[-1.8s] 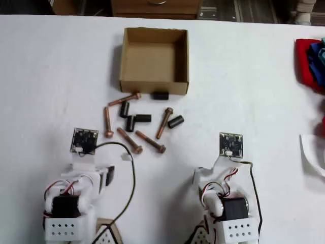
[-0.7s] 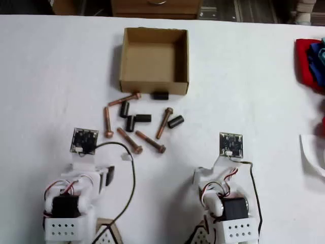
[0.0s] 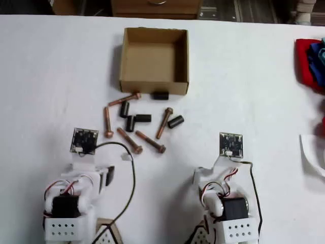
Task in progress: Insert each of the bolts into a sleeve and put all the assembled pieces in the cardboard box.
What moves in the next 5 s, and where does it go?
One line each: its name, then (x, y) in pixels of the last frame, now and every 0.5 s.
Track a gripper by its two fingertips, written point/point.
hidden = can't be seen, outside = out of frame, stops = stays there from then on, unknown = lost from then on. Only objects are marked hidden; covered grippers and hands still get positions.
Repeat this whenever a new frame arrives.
right gripper: (207, 171)/(211, 171) (203, 151)/(206, 150) (206, 129)/(210, 128) (237, 107)/(242, 107) (229, 110)/(233, 109) (179, 123)/(185, 117) (177, 127)/(185, 116) (175, 127)/(182, 115) (175, 127)/(180, 115) (175, 127)/(179, 115) (187, 126)/(190, 116)

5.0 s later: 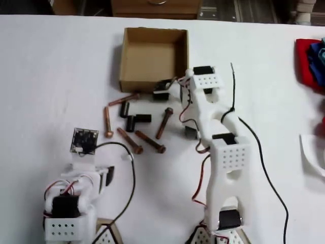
left gripper: (92, 172)/(97, 172) (92, 172)/(97, 172) (92, 172)/(97, 172) (92, 172)/(97, 172) (92, 172)/(97, 172) (92, 172)/(97, 172) (85, 161)/(91, 161) (70, 142)/(84, 139) (71, 132)/(90, 131) (76, 127)/(93, 131) (103, 125)/(120, 127)
right gripper: (187, 126)/(190, 116) (188, 126)/(190, 117) (188, 126)/(190, 117) (199, 123)/(201, 114) (216, 118)/(218, 109) (203, 137)/(208, 131) (196, 146)/(203, 141) (195, 146)/(201, 141) (194, 145)/(202, 141) (193, 148)/(200, 144) (193, 148)/(200, 144)

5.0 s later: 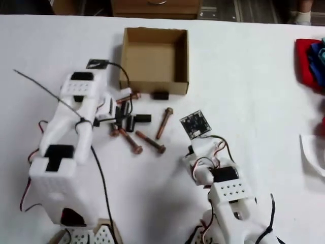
copper bolt: (111, 121) (110, 122) (109, 122) (96, 116) (115, 134) (107, 148) (96, 140) (96, 136) (94, 134) (93, 134) (90, 134)
copper bolt: (130, 141) (128, 142) (124, 139) (123, 139) (123, 139) (123, 139) (123, 139) (123, 139) (123, 139) (123, 139) (119, 136)
left gripper: (103, 125)/(120, 127) (103, 128)/(122, 129) (105, 125)/(114, 128) (90, 116)/(96, 121) (103, 132)/(105, 139) (96, 146)/(98, 154) (86, 140)/(90, 146) (88, 136)/(93, 142) (87, 127)/(99, 137) (86, 132)/(108, 139) (84, 135)/(109, 137)
right gripper: (193, 148)/(200, 144) (193, 148)/(200, 144) (193, 148)/(200, 144) (193, 148)/(200, 144) (190, 135)/(197, 132) (189, 132)/(197, 128) (189, 132)/(197, 128) (189, 135)/(196, 131) stops

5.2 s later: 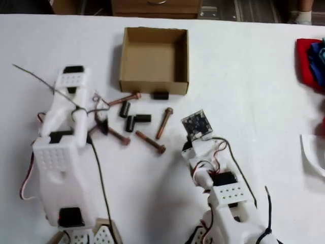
copper bolt: (87, 134) (79, 127) (80, 118) (80, 116) (80, 116) (81, 119) (85, 119) (94, 115) stops
left gripper: (83, 137)/(107, 135) (73, 130)/(96, 123) (68, 127)/(93, 114) (67, 117)/(90, 106) (66, 123)/(88, 110) (67, 124)/(91, 115) (75, 120)/(97, 123) (83, 110)/(102, 120) (82, 111)/(102, 115) (86, 112)/(104, 109) (88, 111)/(101, 110)

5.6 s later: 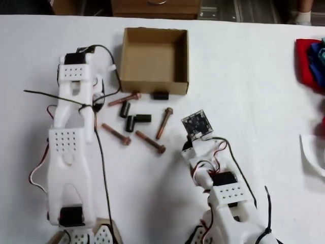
copper bolt: (95, 113) (96, 99) (88, 93) (111, 89) (135, 85) (158, 81) (163, 85) (167, 91) (171, 101) (170, 113) (176, 111)
left gripper: (91, 111)/(97, 111) (93, 90)/(100, 90) (84, 93)/(92, 93) (107, 88)/(115, 88) (130, 83)/(139, 84) (154, 78)/(162, 80) (159, 82)/(167, 84) (164, 88)/(172, 90) (168, 97)/(175, 101) (166, 109)/(181, 119) (142, 119)/(158, 128)
right gripper: (189, 135)/(196, 132) (189, 135)/(196, 132) (187, 140)/(194, 137) (179, 134)/(187, 130) (171, 128)/(179, 124) (162, 121)/(172, 117) (162, 121)/(172, 117) (163, 122)/(172, 118) (163, 122)/(172, 118) (163, 123)/(173, 119) (170, 117)/(179, 113)

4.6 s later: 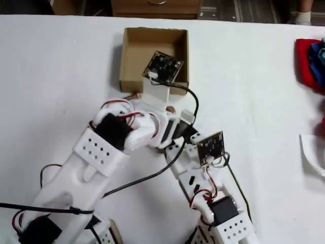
copper bolt: (170, 115) (177, 110) (185, 105) (192, 99) (190, 78) (182, 58) (177, 68) hidden hidden hidden hidden
left gripper: (165, 111)/(182, 123) (136, 121)/(152, 130) (107, 130)/(122, 137) (79, 140)/(91, 143) (80, 146)/(93, 147) stops
right gripper: (164, 123)/(173, 119) (171, 115)/(181, 111) (179, 107)/(189, 104) (186, 99)/(197, 96) (187, 76)/(196, 74) (178, 57)/(187, 56) (174, 67)/(182, 66) (173, 69)/(183, 67) (171, 71)/(183, 69) (179, 71)/(191, 70) (194, 71)/(206, 70)

